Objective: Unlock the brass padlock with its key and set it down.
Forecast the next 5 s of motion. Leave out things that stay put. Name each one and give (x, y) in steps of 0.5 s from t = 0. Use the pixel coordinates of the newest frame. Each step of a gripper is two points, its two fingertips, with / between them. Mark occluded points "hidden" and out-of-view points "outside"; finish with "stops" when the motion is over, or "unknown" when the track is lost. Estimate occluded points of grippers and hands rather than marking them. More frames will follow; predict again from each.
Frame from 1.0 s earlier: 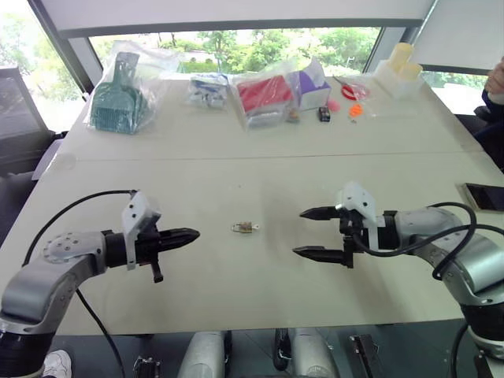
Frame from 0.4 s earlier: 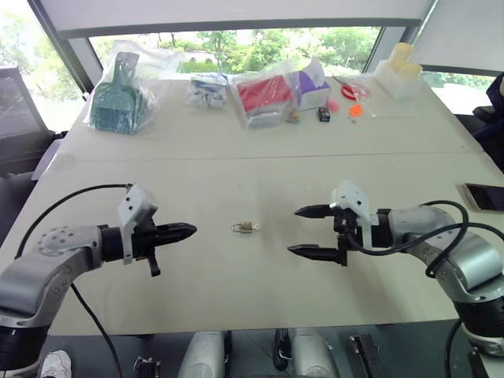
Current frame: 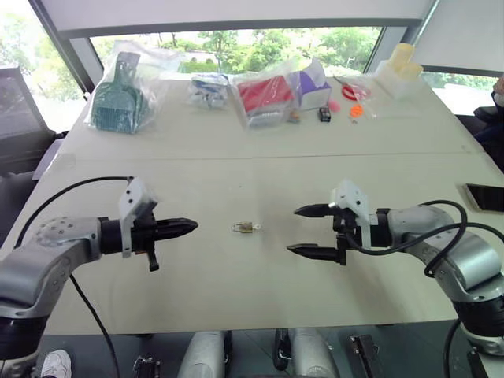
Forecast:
brass padlock: (243, 228) (243, 228) (243, 228) (246, 216) (249, 204) (251, 200) (254, 199) (248, 195) (250, 192) (248, 194) (245, 193)
small silver key: (255, 227) (255, 227) (255, 227) (259, 215) (262, 203) (264, 199) (266, 199) (261, 195) (263, 191) hidden hidden
left gripper: (198, 224)/(198, 226) (237, 203)/(241, 235) (247, 210)/(248, 232) (250, 204)/(251, 221) (253, 198)/(254, 210) (254, 195)/(257, 206) (258, 194)/(259, 205) (251, 191)/(254, 202) (253, 188)/(256, 199) (252, 186)/(255, 200) (249, 177)/(254, 203)
right gripper: (293, 213)/(286, 247) (295, 212)/(284, 246) (297, 213)/(285, 247) (284, 197)/(276, 231) (272, 180)/(267, 215) (261, 197)/(261, 200) (265, 198)/(265, 201) (261, 185)/(263, 202) (254, 180)/(256, 211) (249, 190)/(250, 199) (245, 190)/(247, 197)

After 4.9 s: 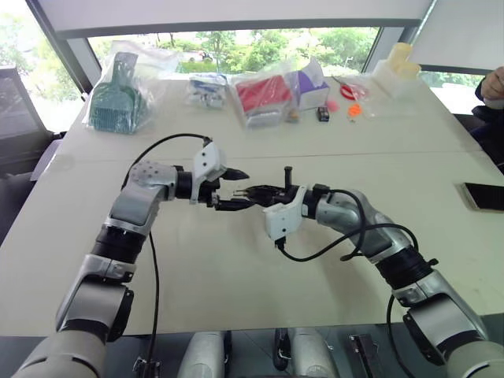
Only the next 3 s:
left gripper: (250, 176)/(255, 203) (247, 182)/(250, 200) (244, 187)/(246, 197) (240, 191)/(240, 194) (232, 191)/(232, 194) (218, 192)/(218, 195) (212, 197)/(212, 199)
right gripper: (245, 190)/(247, 197) (246, 190)/(247, 197) (247, 189)/(248, 196) (247, 189)/(248, 196) (248, 187)/(250, 194) (250, 183)/(252, 195) (250, 179)/(254, 213)

